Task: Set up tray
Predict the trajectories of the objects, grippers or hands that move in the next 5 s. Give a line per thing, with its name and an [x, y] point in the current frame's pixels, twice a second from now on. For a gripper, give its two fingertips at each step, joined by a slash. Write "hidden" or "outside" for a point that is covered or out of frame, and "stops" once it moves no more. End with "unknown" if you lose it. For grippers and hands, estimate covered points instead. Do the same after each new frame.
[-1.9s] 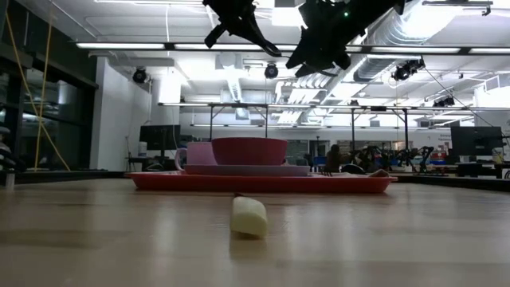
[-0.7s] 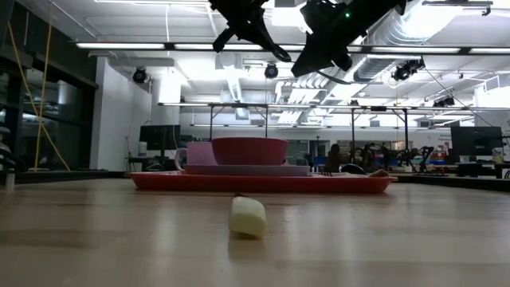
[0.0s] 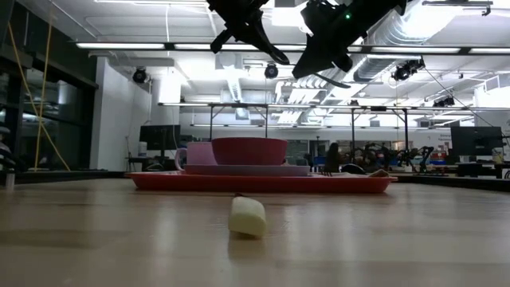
metal spoon: [308, 70] [309, 71] [309, 71] [310, 71] [311, 76] [313, 84] [316, 92] [308, 107] [311, 127] [315, 142] [317, 151]
robot's left gripper: [270, 51]/[270, 51] [270, 51]/[270, 51] [271, 51]/[271, 51] [272, 49]/[273, 49] [272, 50]/[274, 48] [271, 50]/[275, 47] [263, 59]/[266, 56] [220, 86]/[224, 85] [180, 88]/[183, 90] [175, 91]/[178, 93] [164, 104]/[166, 106]
robot's right gripper: [294, 75]/[295, 76] [295, 76]/[295, 76] [295, 76]/[295, 76] [296, 77]/[296, 77] [297, 79]/[297, 79] [301, 82]/[301, 82] [304, 89]/[304, 89] [297, 104]/[297, 104] [300, 125]/[300, 125] [304, 142]/[304, 142] [307, 152]/[307, 152]

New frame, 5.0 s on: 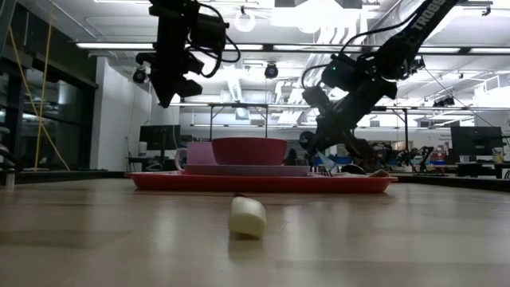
metal spoon: [317, 151] [320, 158] [320, 159] [320, 160] [320, 163] [320, 165] [321, 167] stops
robot's right gripper: [307, 152]/[307, 152] [311, 160]/[311, 160] [311, 160]/[311, 160] [310, 159]/[310, 159] [312, 163]/[312, 163] [312, 169]/[312, 169] [314, 171]/[314, 171] [311, 169]/[311, 169] [312, 170]/[312, 170] [312, 173]/[312, 173] [311, 177]/[311, 177]

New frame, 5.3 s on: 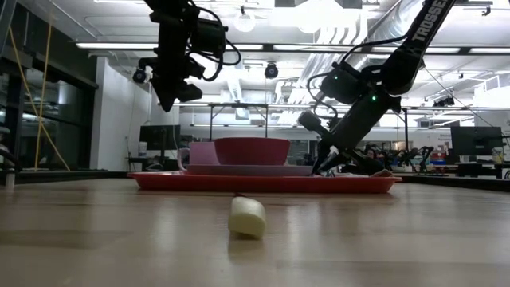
robot's left gripper: [165, 108]/[168, 110] [166, 108]/[168, 110] [166, 108]/[168, 110] [166, 108]/[168, 110] [166, 108]/[168, 111] [153, 110]/[155, 113] [182, 107]/[185, 106] [179, 88]/[181, 85] [175, 98]/[177, 95] [180, 100]/[182, 97] [181, 99]/[182, 96]
robot's right gripper: [311, 177]/[311, 177] [312, 176]/[313, 177] [310, 174]/[315, 178] [316, 161]/[318, 163] [308, 126]/[310, 128] [303, 106]/[304, 107] [308, 113]/[309, 114] [301, 126]/[302, 127] [300, 143]/[300, 144] [300, 151]/[300, 153] [302, 158]/[301, 160]

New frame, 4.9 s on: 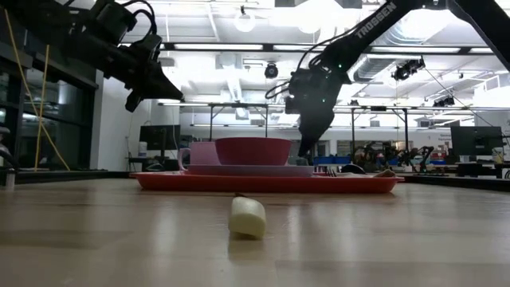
robot's right gripper: [301, 154]/[300, 156] [302, 168]/[301, 169] [301, 170]/[300, 171] [300, 170]/[300, 171] [301, 171]/[300, 171] [303, 172]/[303, 172] [303, 172]/[304, 172] [304, 172]/[304, 172] [302, 166]/[302, 166] [306, 167]/[306, 167] [308, 167]/[308, 167]

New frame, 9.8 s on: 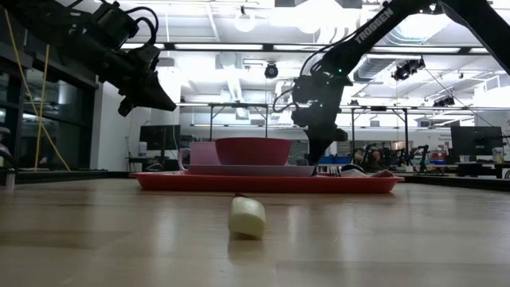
robot's right gripper: [312, 161]/[312, 161] [291, 153]/[291, 153] [292, 162]/[292, 162] [295, 168]/[295, 168] [303, 171]/[303, 171] [305, 171]/[305, 171] [304, 168]/[304, 168] [310, 170]/[310, 170] [307, 169]/[307, 169] [312, 170]/[312, 170] [319, 171]/[319, 171]

